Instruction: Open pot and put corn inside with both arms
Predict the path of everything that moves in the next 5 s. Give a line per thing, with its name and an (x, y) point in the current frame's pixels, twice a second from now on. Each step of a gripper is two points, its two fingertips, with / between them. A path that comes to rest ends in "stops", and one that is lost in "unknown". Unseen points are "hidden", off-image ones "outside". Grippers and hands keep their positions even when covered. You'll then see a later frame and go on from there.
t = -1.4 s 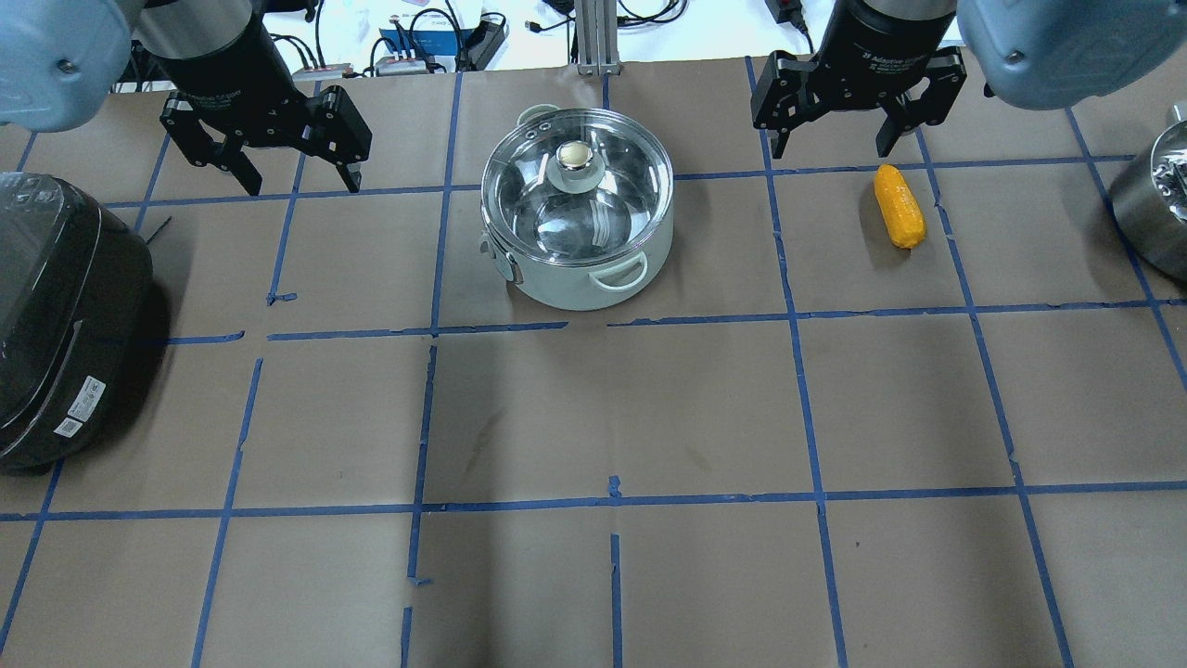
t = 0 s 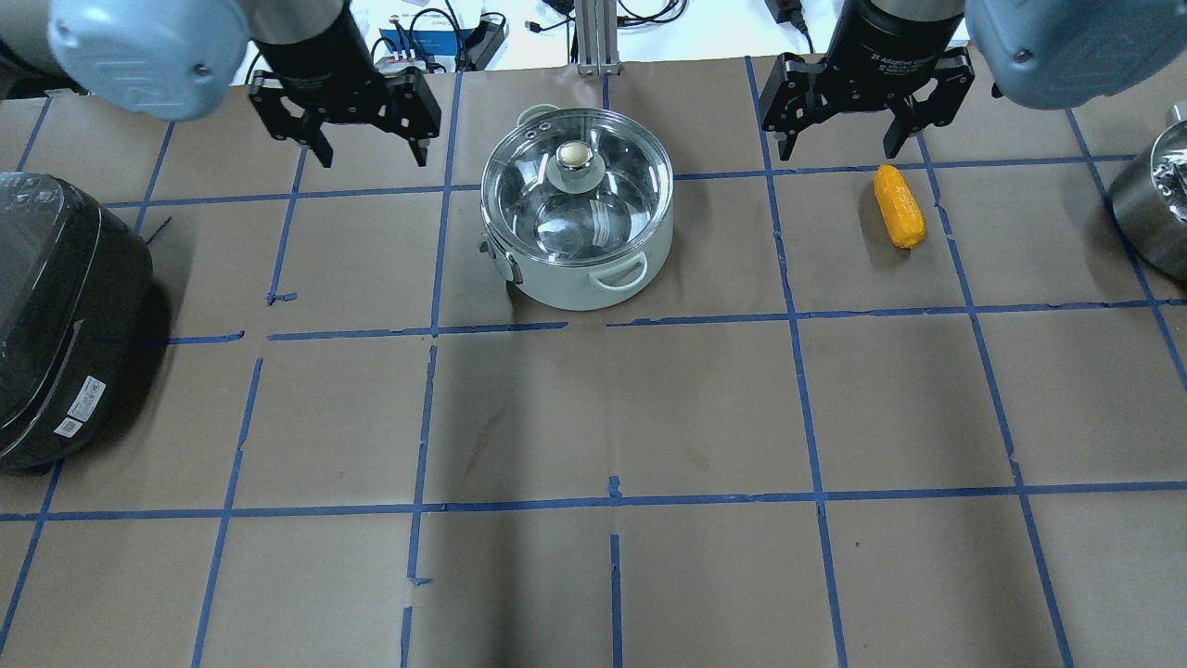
glass pot lid: (577, 186) (577, 186) (577, 186) (577, 186) (577, 186) (578, 185) (572, 178) (507, 139) (388, 124) (351, 148) (352, 163)
robot's left gripper: (337, 161)/(422, 160) (505, 148)/(582, 148) (536, 147)/(610, 147) (540, 153)/(612, 153) (542, 157)/(612, 158) (549, 158)/(609, 158) (557, 151)/(596, 149) (480, 106)/(524, 102) (351, 90)/(394, 86) (324, 121)/(363, 118) (326, 137)/(365, 134)

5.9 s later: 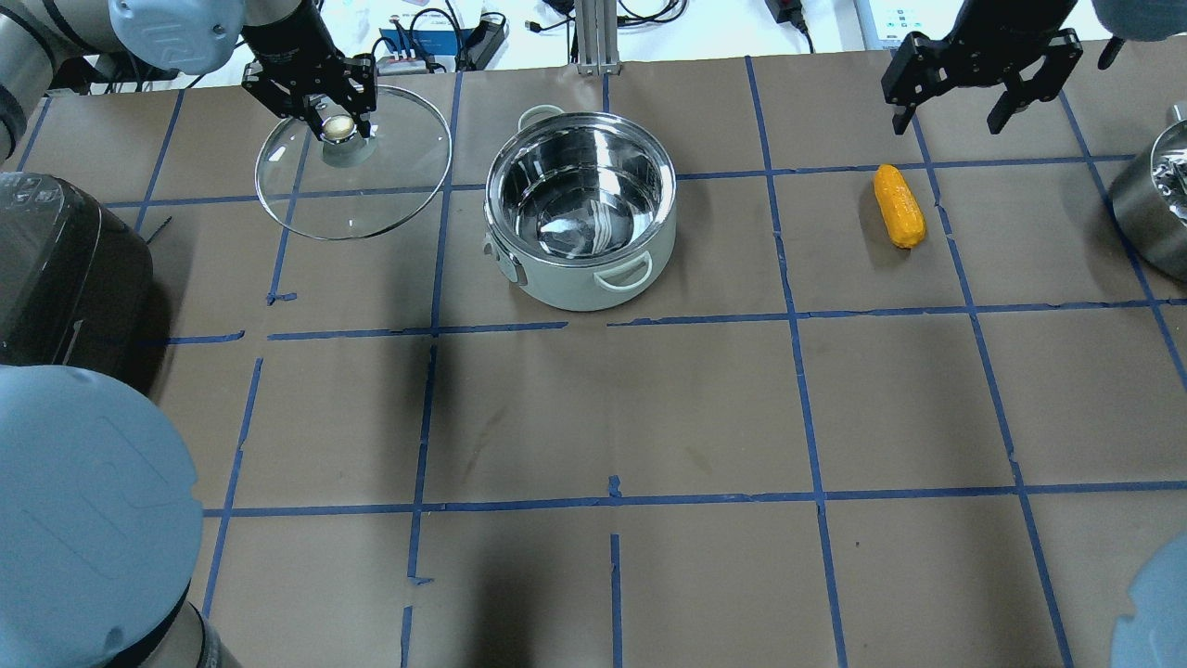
glass pot lid: (352, 163) (358, 167) (357, 193) (355, 225) (356, 243) stops
yellow corn cob: (900, 206) (900, 206) (900, 206) (900, 206) (870, 188) (748, 164) (602, 168) (573, 192) (581, 202) stops
robot's left gripper: (326, 137)/(365, 133) (331, 142)/(369, 139) (334, 165)/(370, 163) (324, 209)/(358, 206) (331, 218)/(364, 216) (300, 206)/(364, 201) (235, 202)/(317, 194) (219, 228)/(310, 221) (218, 232)/(310, 226) (236, 229)/(326, 226) (253, 203)/(342, 203)
robot's right gripper: (903, 126)/(991, 125) (946, 156)/(1022, 155) (893, 175)/(956, 171) (869, 202)/(924, 200) (871, 191)/(899, 188) (725, 141)/(756, 136) (571, 157)/(600, 156) (557, 193)/(589, 191) (570, 179)/(639, 174) (759, 149)/(849, 147) (823, 173)/(906, 174)

